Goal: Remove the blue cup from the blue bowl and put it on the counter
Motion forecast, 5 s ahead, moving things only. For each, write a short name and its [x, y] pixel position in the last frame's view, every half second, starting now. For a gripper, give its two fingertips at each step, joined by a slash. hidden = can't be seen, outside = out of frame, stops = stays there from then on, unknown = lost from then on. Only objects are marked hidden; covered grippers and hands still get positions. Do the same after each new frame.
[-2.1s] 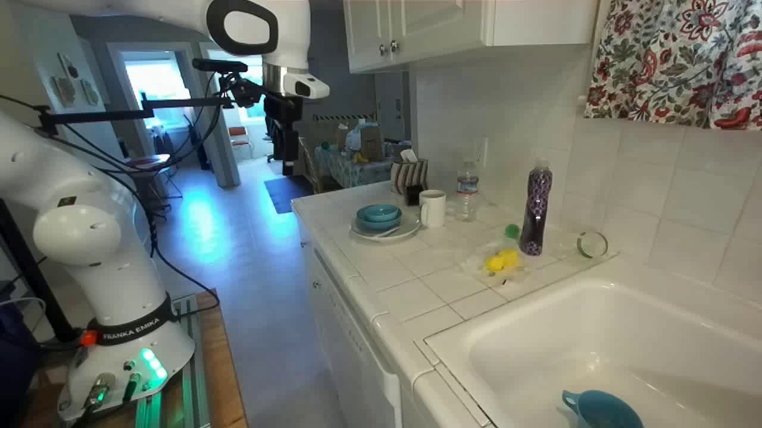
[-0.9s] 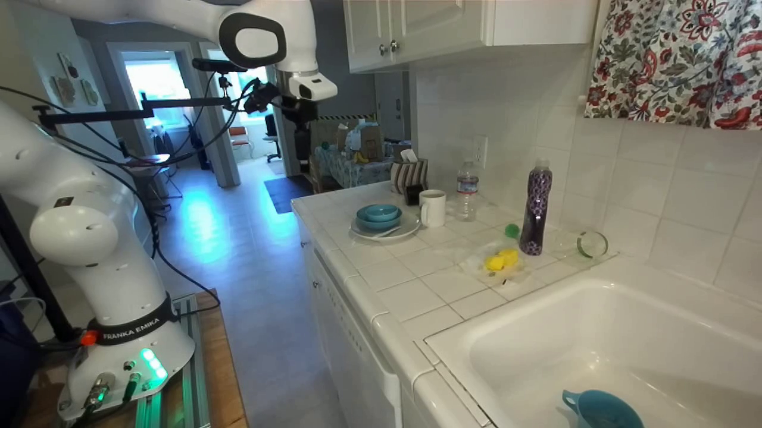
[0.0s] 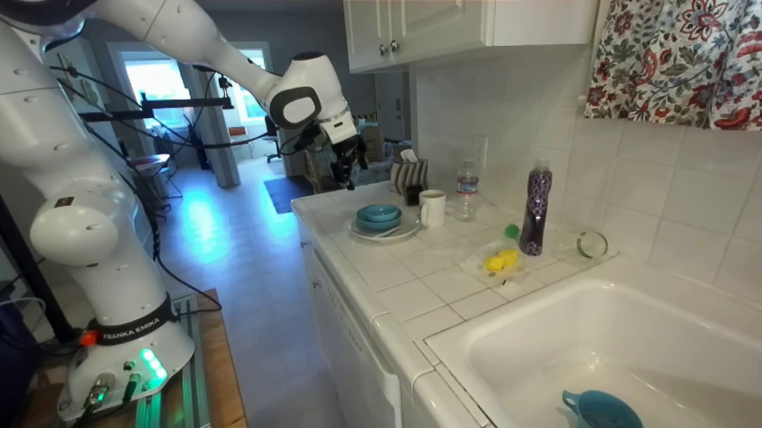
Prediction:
small blue cup: [380, 215] [380, 215] [380, 215] [380, 215] [381, 215] [378, 214] [377, 215] [378, 215] [380, 215] [380, 208] [380, 197]
gripper: [353, 189]/[365, 170] [355, 190]/[370, 171] [353, 199]/[371, 182] [356, 202]/[374, 188] [364, 208]/[380, 197] [365, 209]/[377, 201] [365, 208]/[378, 200] [370, 208]/[374, 205] [370, 207]/[373, 206] [368, 201]/[371, 200] [367, 192]/[369, 190]

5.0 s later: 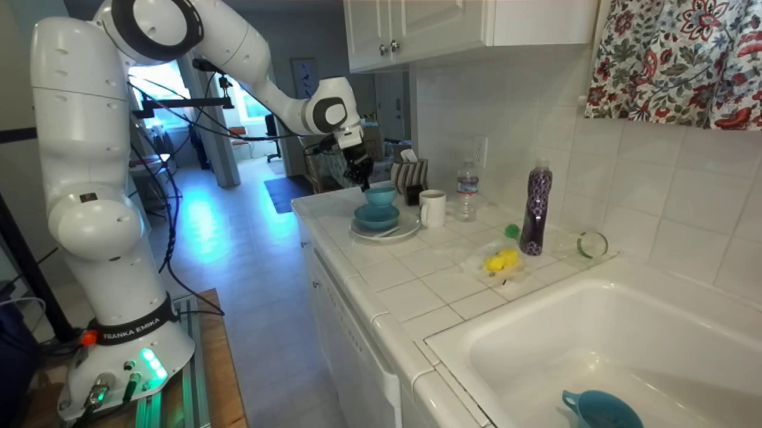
small blue cup: [380, 197] [374, 182] [362, 185] [363, 189] [365, 190] [368, 190] [371, 190] [372, 193] stops
gripper: [367, 192]/[369, 190] [358, 180]/[359, 178] [343, 182]/[343, 181] [344, 188]/[344, 186] [346, 193]/[346, 192] [349, 191]/[349, 190] [354, 190]/[353, 189] [355, 193]/[355, 192] stops

